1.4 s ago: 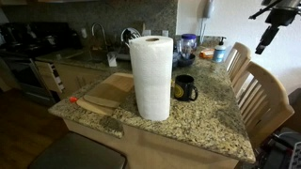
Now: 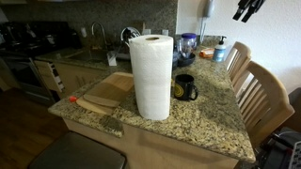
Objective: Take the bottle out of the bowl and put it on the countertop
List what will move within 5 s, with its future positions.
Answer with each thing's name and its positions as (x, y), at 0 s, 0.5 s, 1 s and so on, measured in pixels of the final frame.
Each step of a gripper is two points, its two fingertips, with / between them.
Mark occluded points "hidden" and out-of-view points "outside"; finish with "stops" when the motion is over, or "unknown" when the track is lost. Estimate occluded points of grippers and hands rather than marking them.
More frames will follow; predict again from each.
clear plastic bottle with dark base: (186, 52) (186, 52) (186, 52) (186, 52) (186, 52) (186, 52) (186, 52) (186, 51) (186, 44) (188, 37) (201, 23)
gripper: (242, 22)/(235, 21) (231, 38)/(219, 39) (217, 40)/(203, 38) (206, 33)/(194, 30) (205, 37)/(192, 34) (199, 43)/(187, 41) (200, 47)/(188, 45) (198, 47)/(189, 46) (195, 47)/(192, 47) (196, 30)/(194, 29) (217, 9)/(215, 9)

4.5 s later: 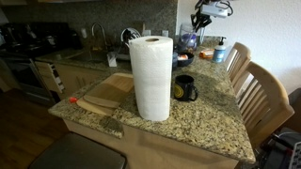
clear plastic bottle with dark base: (187, 38) (200, 24) (213, 15) (216, 29) (218, 43) (224, 56) (223, 58) (215, 60) (213, 62) (208, 63) (198, 64)
gripper: (195, 32)/(193, 32) (215, 10)/(213, 10) (224, 1)/(221, 1) (214, 24)/(212, 24) (225, 34)/(223, 34) (235, 48)/(233, 49) (232, 51)/(230, 51) (229, 53)/(227, 53) (239, 49)/(237, 49) (210, 55)/(208, 56) (195, 53)/(189, 56)

